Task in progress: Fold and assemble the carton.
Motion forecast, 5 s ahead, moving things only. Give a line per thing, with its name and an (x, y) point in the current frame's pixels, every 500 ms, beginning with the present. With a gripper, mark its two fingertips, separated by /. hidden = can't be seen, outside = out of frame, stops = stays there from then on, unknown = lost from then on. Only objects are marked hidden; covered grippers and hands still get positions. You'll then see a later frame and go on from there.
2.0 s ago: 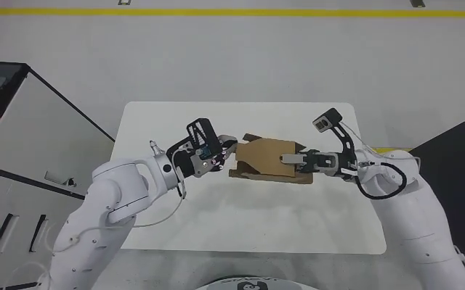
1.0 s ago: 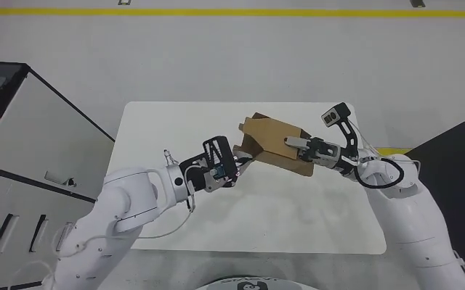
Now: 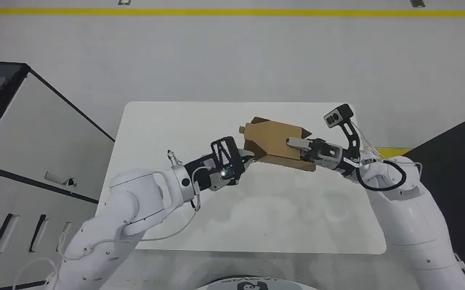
brown cardboard carton: (280, 144) (282, 152) (279, 154) (276, 155) (275, 155) (280, 146) (278, 149) (275, 154) (281, 146) (280, 149) (277, 153)
robot's left gripper: (254, 155)/(254, 156) (222, 142)/(222, 142) (247, 157)/(247, 157) (254, 160)/(254, 160) (256, 160)/(257, 161) (247, 149)/(247, 150) (254, 157)/(254, 158) (261, 163)/(262, 163) (253, 152)/(254, 152) (257, 158)/(257, 158) (263, 162)/(264, 162)
robot's right gripper: (285, 143)/(285, 143) (293, 150)/(293, 150) (288, 155)/(288, 156) (281, 152)/(281, 152) (277, 154)/(276, 154) (288, 146)/(288, 146) (285, 148)/(285, 149) (279, 152)/(279, 152) (289, 145)/(288, 145) (287, 147)/(287, 147) (280, 151)/(280, 151)

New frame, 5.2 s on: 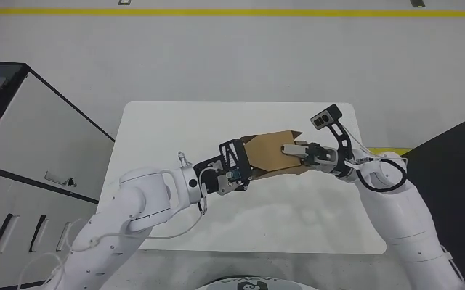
brown cardboard carton: (275, 154) (282, 146) (283, 140) (283, 137) (280, 140) (277, 143) (274, 145) (273, 146) (273, 148) (275, 147) (277, 147)
robot's left gripper: (265, 163)/(265, 163) (257, 152)/(257, 152) (252, 149)/(252, 150) (258, 153)/(259, 153) (260, 154)/(260, 154) (259, 153)/(259, 154) (261, 156)/(262, 156) (261, 157)/(261, 158) (259, 156)/(259, 156) (257, 153)/(258, 154) (244, 141)/(244, 141)
robot's right gripper: (279, 152)/(278, 152) (288, 144)/(288, 144) (297, 130)/(296, 130) (289, 136)/(288, 136) (281, 145)/(281, 146) (283, 141)/(283, 141) (279, 144)/(278, 144) (278, 145)/(277, 145) (279, 144)/(278, 145) (281, 142)/(280, 143) (286, 138)/(285, 139)

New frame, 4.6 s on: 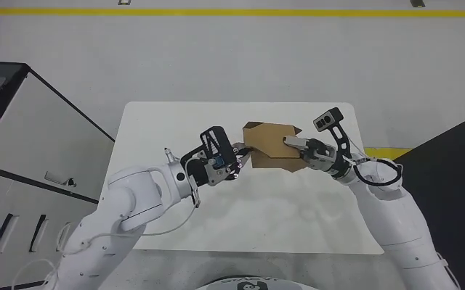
brown cardboard carton: (275, 146) (278, 148) (280, 150) (280, 154) (279, 157) stops
robot's left gripper: (254, 149)/(254, 150) (242, 140)/(242, 141) (236, 133)/(237, 134) (237, 130)/(237, 131) (243, 129)/(243, 130) (253, 137)/(254, 138) (260, 144)/(260, 144) (261, 145)/(261, 145) (255, 133)/(255, 134) (261, 140)/(261, 140) (267, 146)/(267, 147)

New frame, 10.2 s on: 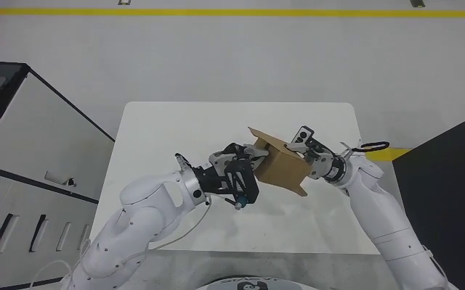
brown cardboard carton: (280, 162) (282, 155) (284, 154) (284, 156) (284, 157) (287, 155) stops
robot's left gripper: (267, 148)/(267, 149) (257, 138)/(257, 139) (244, 130)/(244, 131) (241, 130)/(241, 131) (255, 146)/(255, 146) (259, 146)/(259, 147) (259, 147)/(260, 147) (257, 143)/(257, 143) (259, 146)/(260, 146) (260, 144)/(261, 145) (268, 148)/(268, 149)
robot's right gripper: (282, 151)/(282, 152) (287, 146)/(287, 146) (290, 147)/(289, 147) (283, 151)/(283, 152) (284, 153)/(284, 153) (288, 148)/(288, 149) (289, 149)/(289, 149) (288, 151)/(288, 152) (293, 152)/(292, 152) stops

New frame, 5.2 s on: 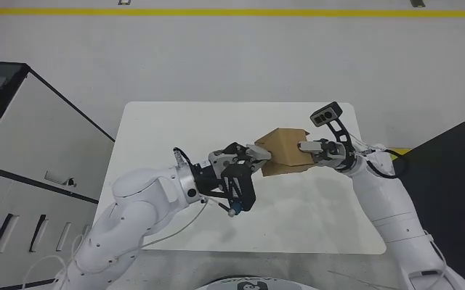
brown cardboard carton: (285, 152) (286, 155) (286, 156) (286, 157) (286, 157) (288, 157) (288, 160) (289, 161) (294, 158) (301, 157) (305, 157)
robot's left gripper: (271, 151)/(271, 152) (274, 156)/(274, 157) (276, 160)/(276, 160) (277, 162)/(277, 163) (276, 159)/(276, 160) (273, 156)/(273, 157) (279, 162)/(279, 163) (281, 164)/(281, 164) (272, 157)/(272, 158) (262, 148)/(263, 149) (232, 117)/(254, 172)
robot's right gripper: (294, 149)/(294, 149) (295, 152)/(295, 152) (295, 155)/(294, 155) (293, 157)/(293, 157) (294, 157)/(293, 157) (299, 154)/(299, 155) (296, 159)/(295, 159) (295, 162)/(295, 162) (301, 159)/(300, 159) (319, 155)/(318, 156) (320, 157)/(319, 157)

